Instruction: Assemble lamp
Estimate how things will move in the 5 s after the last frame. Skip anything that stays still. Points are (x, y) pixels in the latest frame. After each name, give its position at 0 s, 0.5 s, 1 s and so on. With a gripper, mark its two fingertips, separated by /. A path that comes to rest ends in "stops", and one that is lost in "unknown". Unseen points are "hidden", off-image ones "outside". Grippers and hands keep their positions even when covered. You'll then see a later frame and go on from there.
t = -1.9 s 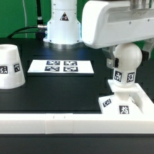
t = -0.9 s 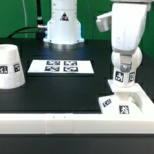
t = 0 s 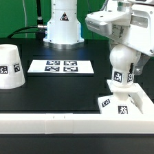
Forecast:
white lamp bulb: (124, 64) (123, 64) (123, 64) (124, 65) (125, 65) (126, 65) (126, 65) (125, 65) (123, 65) (121, 65) (119, 65)
white lamp base: (121, 101) (120, 101) (120, 101) (121, 101) (121, 101) (122, 102) (122, 102) (121, 102) (119, 102) (116, 101) (114, 101)
gripper: (134, 70)/(116, 60) (130, 70)/(116, 62) (125, 70)/(120, 61) (120, 70)/(127, 62) (116, 69)/(131, 63) (113, 67)/(137, 64) (111, 65)/(140, 66) (112, 64)/(140, 68) (112, 63)/(135, 69) (113, 62)/(130, 70) (112, 60)/(134, 70)

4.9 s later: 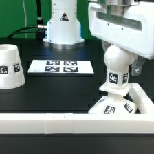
white conical lamp shade: (8, 67) (8, 67) (8, 67) (8, 67) (8, 67) (8, 67) (8, 67) (8, 67) (8, 67) (9, 67) (16, 65)
gripper: (112, 61)/(132, 71) (112, 44)/(143, 48) (106, 42)/(137, 45) (86, 41)/(116, 42) (60, 46)/(89, 46) (48, 43)/(76, 43) (25, 41)/(53, 40) (17, 41)/(45, 40) (10, 47)/(37, 46) (10, 51)/(36, 50) (19, 51)/(24, 51)

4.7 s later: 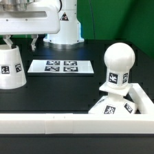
white lamp bulb: (119, 65) (119, 65) (119, 65) (119, 65) (119, 65) (119, 65) (119, 65) (118, 64) (116, 62) (116, 62) (115, 61)
white lamp base: (114, 101) (114, 101) (114, 101) (114, 101) (114, 101) (114, 101) (114, 101) (113, 100) (112, 99) (112, 98) (111, 97)
white conical lamp shade: (10, 67) (21, 63) (31, 60) (49, 49) (67, 38) (87, 22) (108, 12) (117, 27) (119, 47) (115, 58) (114, 60)
gripper: (16, 51)/(29, 50) (20, 51)/(21, 51) (38, 46)/(39, 46) (76, 21)/(78, 21) (78, 20)/(80, 19) (99, 1)/(101, 1) outside (138, 4)/(141, 4) (135, 29)/(137, 28) (132, 39)/(134, 39) (125, 39)/(136, 38)

